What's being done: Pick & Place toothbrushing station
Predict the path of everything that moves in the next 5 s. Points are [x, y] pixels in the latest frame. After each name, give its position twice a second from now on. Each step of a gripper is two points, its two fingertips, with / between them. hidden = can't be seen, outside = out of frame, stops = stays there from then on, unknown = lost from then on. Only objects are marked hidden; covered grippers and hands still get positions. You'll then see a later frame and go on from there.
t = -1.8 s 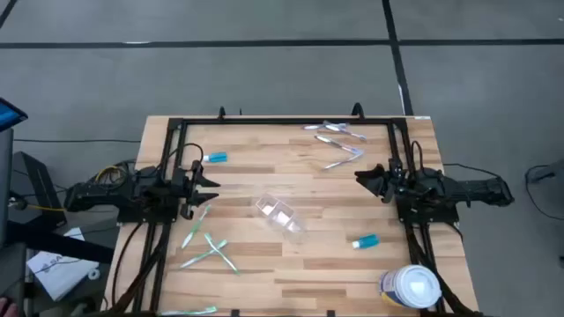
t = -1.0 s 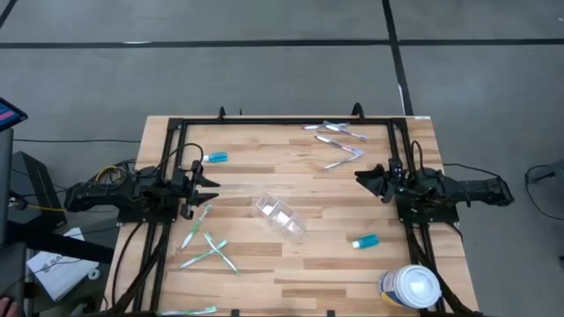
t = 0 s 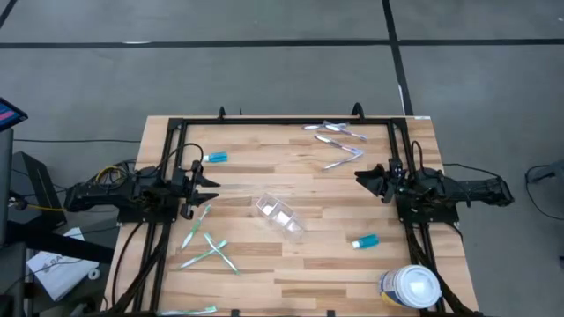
robot's left gripper: [221, 187]/[219, 195] [221, 187]/[219, 195] [221, 187]/[219, 195] [220, 187]/[219, 195] [216, 179]/[215, 188] [220, 180]/[218, 187] [226, 178]/[225, 184] [225, 161]/[224, 164] [249, 152]/[250, 159] [233, 139]/[236, 147] [215, 154]/[218, 160]
robot's right gripper: [355, 178]/[354, 173] [355, 178]/[354, 173] [355, 178]/[354, 173] [355, 178]/[354, 173] [355, 178]/[354, 173] [355, 178]/[354, 173] [355, 175]/[355, 168] [373, 151]/[369, 147] [348, 137]/[351, 130] [361, 112]/[366, 102] [371, 107]/[376, 97]

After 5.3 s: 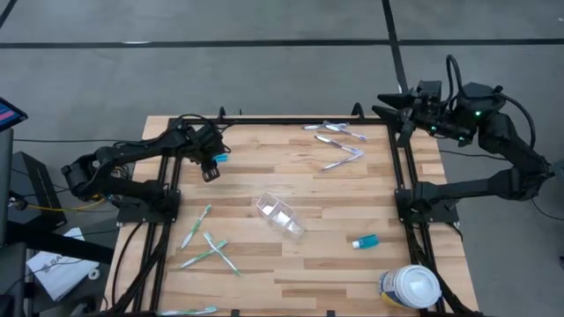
small blue mouthwash bottle: [216, 158] [216, 158] [216, 158] [215, 158] [215, 158] [225, 154] [240, 148] [265, 145] [272, 166] [282, 166] [287, 175]
robot's left gripper: [211, 156]/[214, 163] [202, 150]/[206, 160] [201, 155]/[204, 165] [205, 153]/[208, 163] [206, 159]/[208, 168] [209, 159]/[211, 163] [236, 155]/[239, 156] [257, 157]/[258, 156] [260, 177]/[262, 176] [272, 174]/[273, 172] [275, 184]/[276, 182]
robot's right gripper: [371, 107]/[376, 97] [370, 111]/[375, 99] [370, 111]/[375, 100] [363, 113]/[369, 101] [363, 113]/[368, 102] [363, 111]/[368, 101] [355, 109]/[361, 98] [321, 135]/[322, 122] [302, 157]/[297, 144] [291, 176]/[286, 164] [292, 169]/[288, 156]

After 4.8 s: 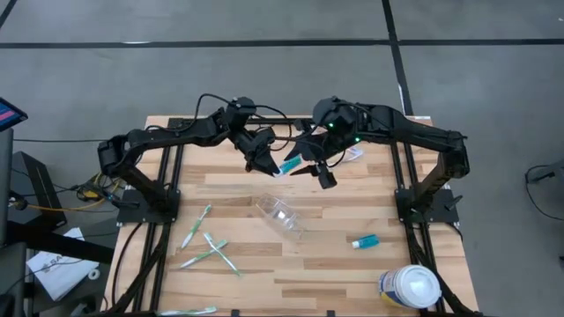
small blue mouthwash bottle: [288, 166] [286, 187] [292, 170] [288, 163] [286, 164] [285, 173] [285, 178] stops
robot's left gripper: [276, 177]/[278, 175] [275, 195]/[277, 194] [284, 182]/[285, 183] [281, 176]/[283, 175] [276, 179]/[277, 176] [274, 185]/[275, 183] [275, 194]/[276, 192] [273, 195]/[273, 193] stops
robot's right gripper: [291, 174]/[286, 161] [297, 157]/[293, 144] [306, 139]/[304, 126] [307, 161]/[302, 148] [296, 169]/[291, 158] [292, 185]/[286, 174] [289, 181]/[283, 170] [291, 185]/[284, 174] [296, 178]/[290, 167] [292, 187]/[286, 178] [288, 179]/[282, 170]

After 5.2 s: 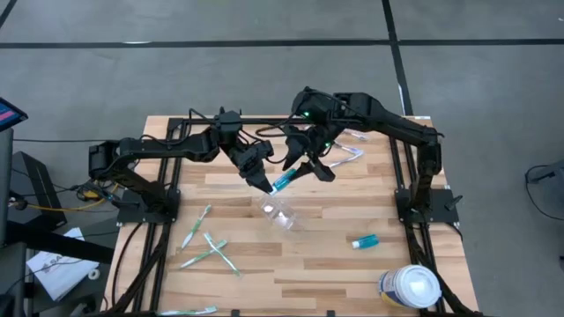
small blue mouthwash bottle: [283, 181] [283, 183] [284, 184] [284, 185] [283, 183] [282, 169] [281, 151] [268, 105] [253, 84] [247, 90] [245, 95]
robot's left gripper: [271, 194]/[271, 192] [271, 194]/[271, 192] [271, 194]/[271, 192] [272, 193]/[272, 192] [272, 192]/[271, 191] [273, 188]/[272, 187] [273, 125]/[269, 131] [240, 86]/[241, 96] [230, 79]/[232, 92] [235, 83]/[235, 95] [239, 89]/[239, 100]
robot's right gripper: [291, 181]/[285, 172] [291, 185]/[286, 177] [292, 185]/[287, 179] [293, 193]/[288, 187] [290, 187]/[285, 181] [290, 183]/[288, 180] [296, 168]/[293, 165] [265, 102]/[264, 98] [246, 102]/[245, 98] [247, 99]/[245, 95] [243, 103]/[242, 100]

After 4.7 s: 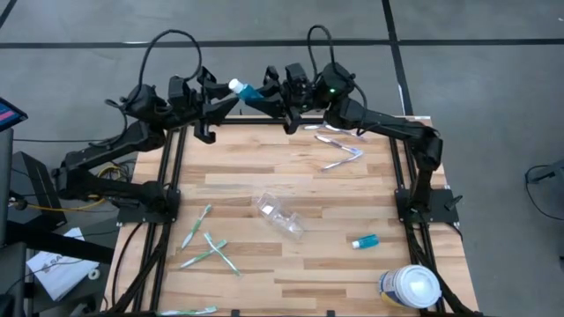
small blue mouthwash bottle: [246, 92] [244, 97] [244, 102] [245, 107] [247, 112] [272, 153] [294, 184] [291, 194] [281, 205] [279, 211] [277, 213]
robot's left gripper: [239, 87]/[239, 98] [239, 88]/[238, 100] [239, 88]/[239, 96] [244, 92]/[244, 98] [245, 103]/[245, 108] [277, 148]/[275, 153] [305, 183]/[305, 188] [292, 190]/[293, 195] [282, 198]/[283, 202] [282, 206]/[282, 210] [282, 206]/[282, 211]
robot's right gripper: [245, 100]/[243, 97] [243, 104]/[241, 101] [242, 109]/[241, 106] [245, 121]/[240, 111] [279, 111]/[274, 101] [309, 100]/[308, 90] [325, 107]/[323, 96] [334, 112]/[331, 99] [331, 115]/[327, 102] stops

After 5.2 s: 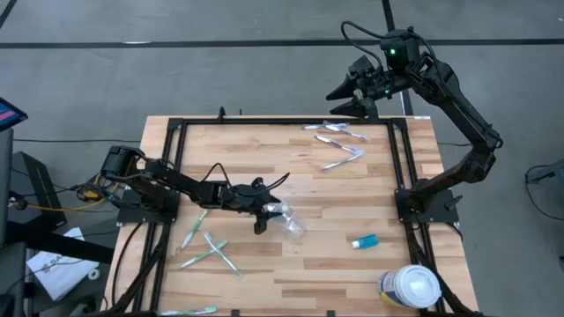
small blue mouthwash bottle: [366, 241] [366, 241] [366, 241] [366, 241] [366, 241] [366, 241] [366, 241] [366, 242] [361, 240] [341, 223] [321, 201]
robot's left gripper: [281, 203]/[283, 214] [284, 194]/[285, 205] [284, 165]/[280, 172] [285, 116]/[285, 124] [299, 145]/[300, 154] [304, 151]/[306, 161] [300, 152]/[302, 162] [300, 151]/[302, 161] [299, 152]/[301, 161] [297, 146]/[299, 155] [280, 101]/[285, 108]
robot's right gripper: [330, 113]/[326, 100] [329, 112]/[325, 99] [338, 94]/[336, 77] [375, 180]/[376, 164] [369, 236]/[364, 223] [356, 245]/[352, 233] [350, 247]/[347, 235] [356, 252]/[353, 241] [350, 243]/[350, 239] [326, 229]/[326, 225] [301, 183]/[301, 179]

